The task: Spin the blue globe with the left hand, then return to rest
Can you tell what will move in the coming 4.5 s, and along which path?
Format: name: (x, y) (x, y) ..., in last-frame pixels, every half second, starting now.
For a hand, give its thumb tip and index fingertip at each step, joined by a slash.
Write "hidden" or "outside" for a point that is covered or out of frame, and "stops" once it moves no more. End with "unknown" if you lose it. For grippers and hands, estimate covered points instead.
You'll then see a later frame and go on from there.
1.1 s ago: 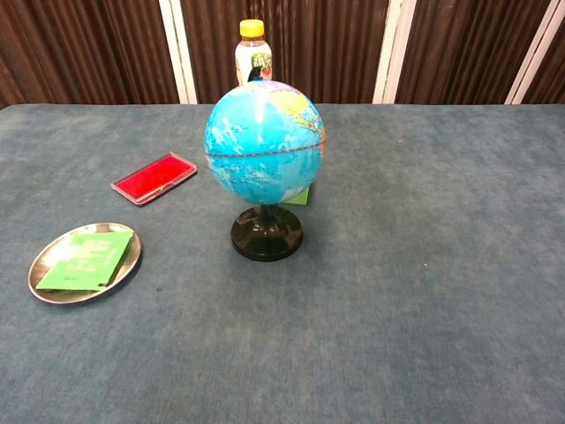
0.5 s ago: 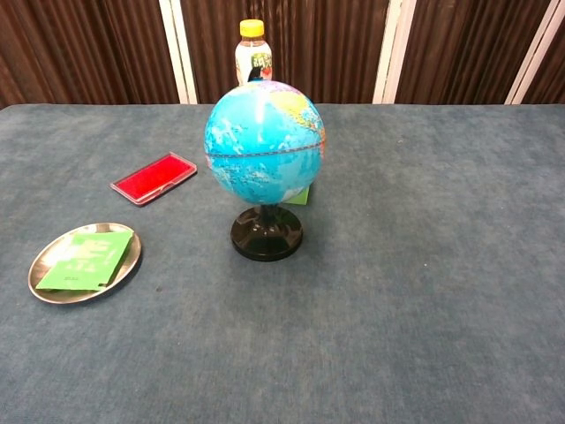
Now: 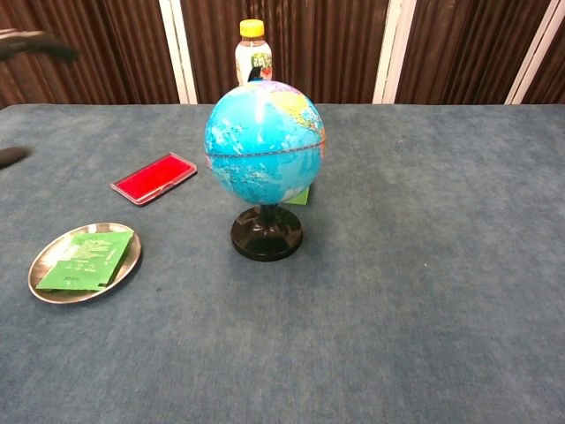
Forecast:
left robot hand: (30, 151)/(76, 56) (233, 134)/(292, 31) (291, 141)/(344, 47) (277, 137)/(322, 51) (215, 140)/(262, 50) (254, 136)/(311, 31) (283, 135)/(334, 40) (242, 138)/(285, 44) (200, 132)/(245, 28) outside

